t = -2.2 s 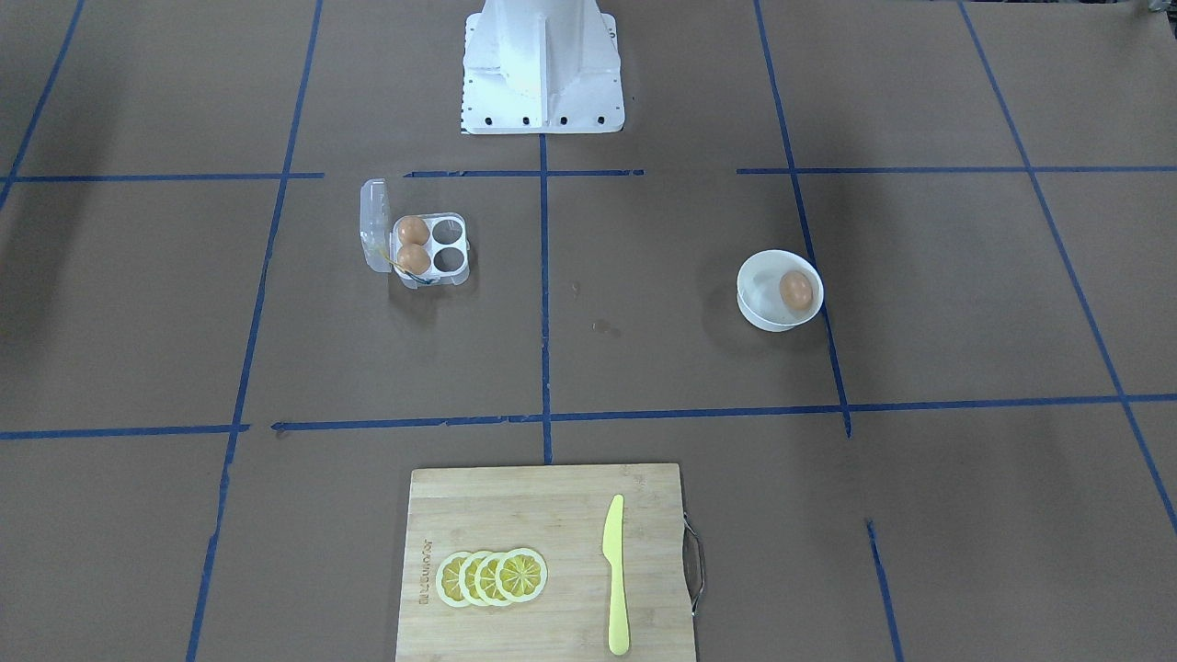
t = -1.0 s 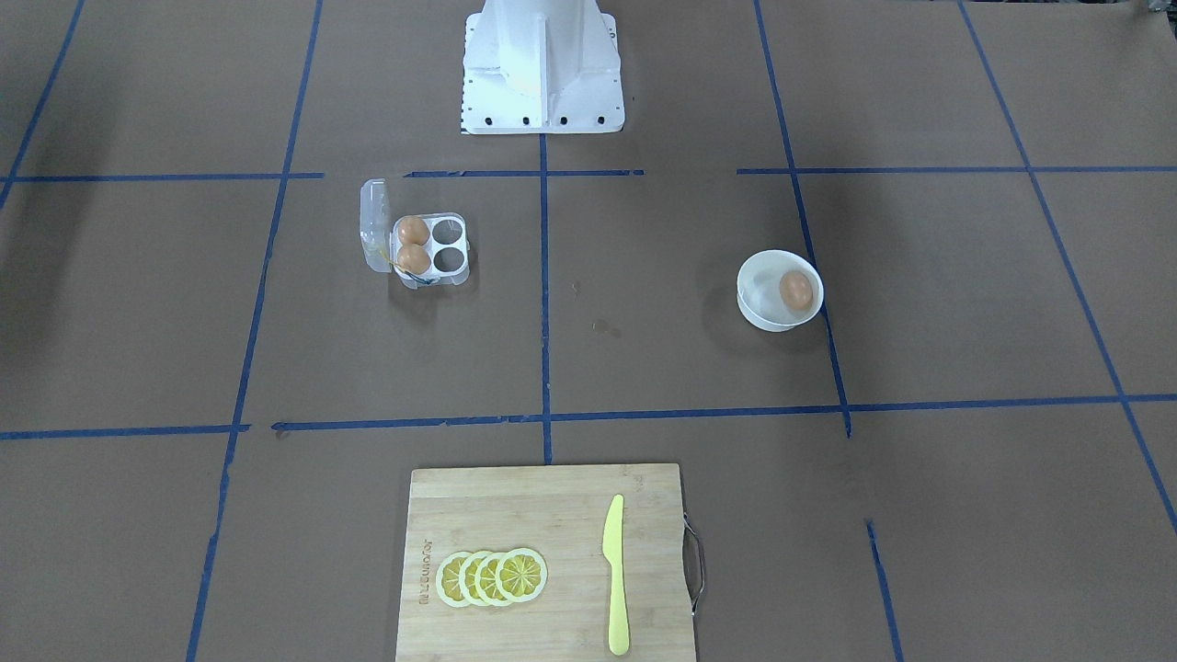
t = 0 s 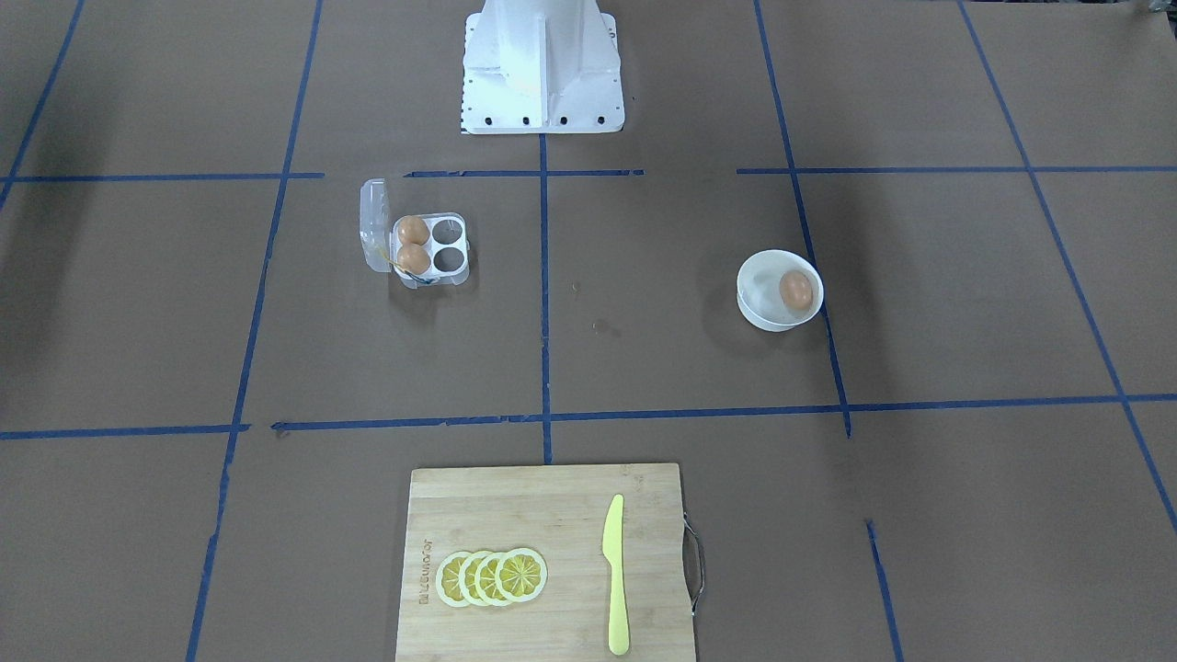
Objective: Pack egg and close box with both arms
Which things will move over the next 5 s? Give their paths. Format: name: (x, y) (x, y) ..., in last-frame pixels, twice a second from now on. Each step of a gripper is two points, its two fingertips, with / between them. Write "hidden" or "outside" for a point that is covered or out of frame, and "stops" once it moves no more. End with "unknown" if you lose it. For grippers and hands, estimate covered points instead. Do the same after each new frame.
brown egg: (796, 291) (796, 291) (796, 291) (796, 291) (796, 291) (796, 291) (791, 289) (784, 287) (778, 285) stops
robot's left gripper: outside/(1166, 267) (1064, 325)/(991, 285) (909, 285)/(844, 263) (813, 277)/(767, 274) (809, 282)/(764, 282) (808, 280)/(763, 281) (811, 283)/(766, 286) (806, 282)/(761, 285) (793, 288)/(748, 290) stops

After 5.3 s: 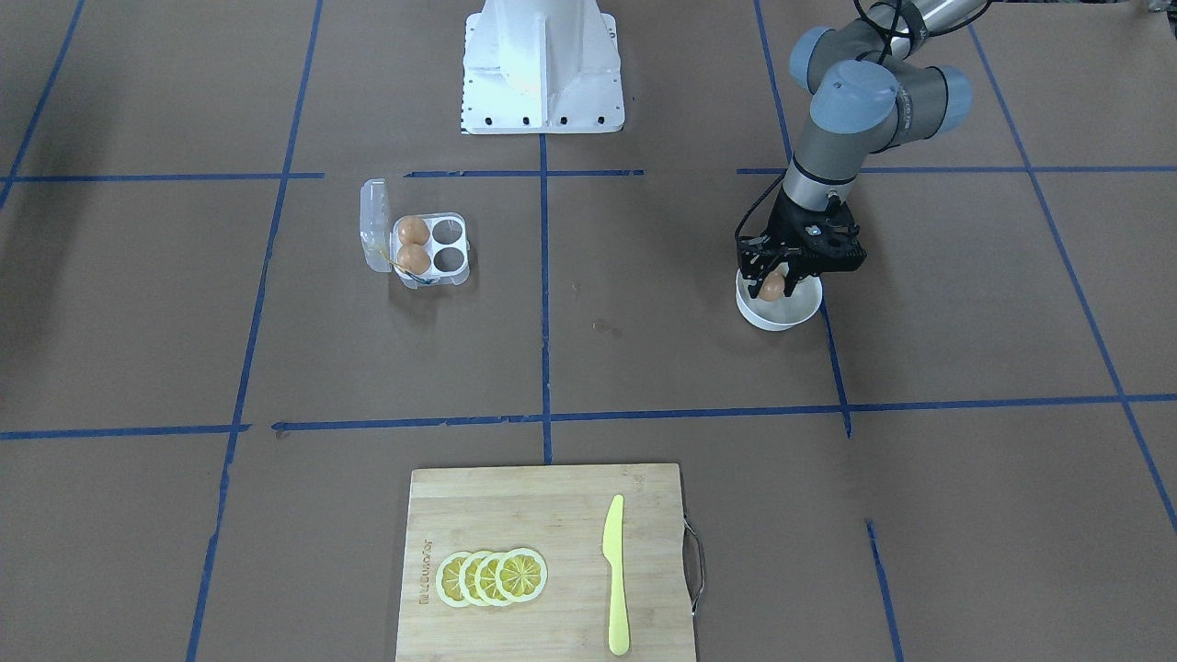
brown egg: (772, 283) (778, 286) (753, 293) (684, 285) (591, 261) (498, 237) (449, 223) (441, 219) stops
robot's left gripper: (782, 294)/(752, 295) (784, 294)/(753, 292) (776, 312)/(741, 305) (702, 319)/(667, 300) (579, 290)/(552, 261) (479, 251)/(457, 223) (442, 242)/(427, 215) (443, 239)/(430, 213) (441, 240)/(429, 214) (434, 238)/(423, 212) (434, 233)/(423, 207)

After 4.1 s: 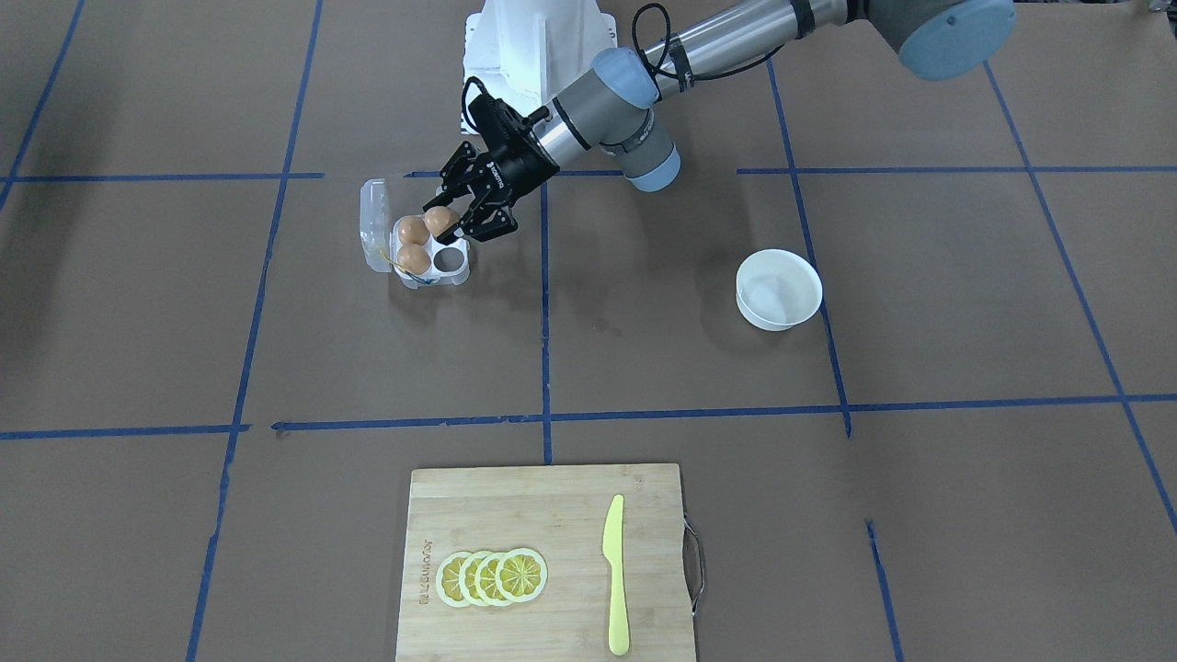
robot's left gripper: (439, 240)/(427, 214) (434, 237)/(423, 211) (433, 233)/(423, 207) (432, 231)/(422, 206) (430, 231)/(418, 202) (429, 230)/(414, 195) (416, 217)/(398, 177) (433, 208)/(399, 153) (580, 246)/(523, 190) (885, 326)/(794, 287) (1158, 350)/(1058, 324)

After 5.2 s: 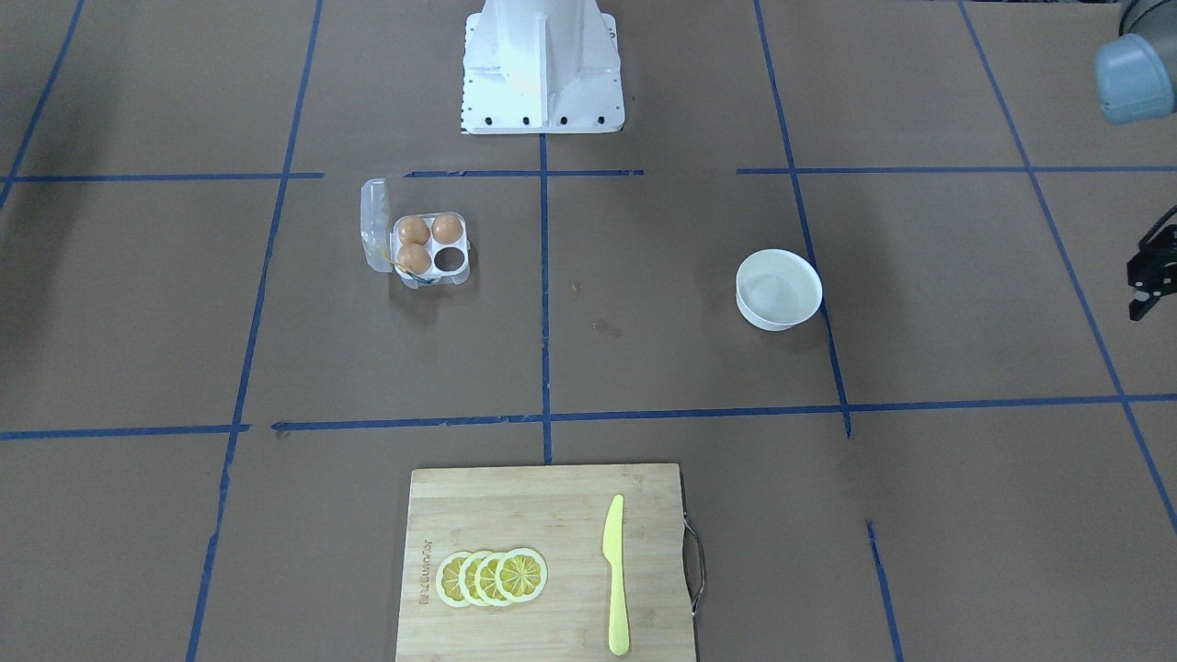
robot's left gripper: outside/(1137, 315) outside outside outside outside outside outside outside outside stops
robot's right gripper: outside outside outside (135, 242)/(66, 254) (317, 239)/(256, 250) (438, 216)/(380, 230) (436, 230)/(373, 237) (346, 264)/(273, 271) (141, 292)/(51, 302) outside outside

